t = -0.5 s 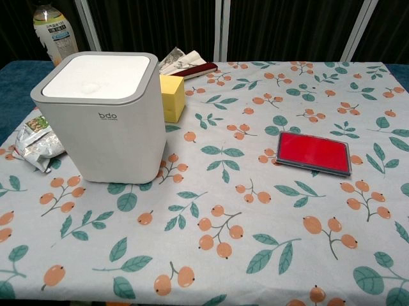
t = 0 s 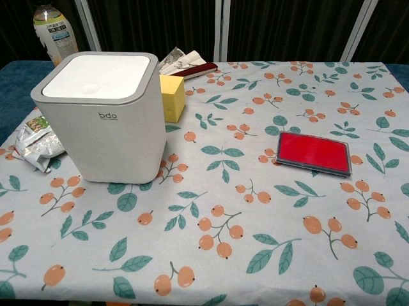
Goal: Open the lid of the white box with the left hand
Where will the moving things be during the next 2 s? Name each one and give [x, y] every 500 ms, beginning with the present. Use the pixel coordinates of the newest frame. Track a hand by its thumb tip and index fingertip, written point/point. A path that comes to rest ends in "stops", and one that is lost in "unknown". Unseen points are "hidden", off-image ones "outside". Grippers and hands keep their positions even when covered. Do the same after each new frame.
white box with hinged lid: [105, 117] [105, 117] [111, 115] [105, 110] [106, 100]
left robot hand: outside [0, 118]/[53, 55] [42, 155]/[100, 93] [10, 128]/[63, 53] outside

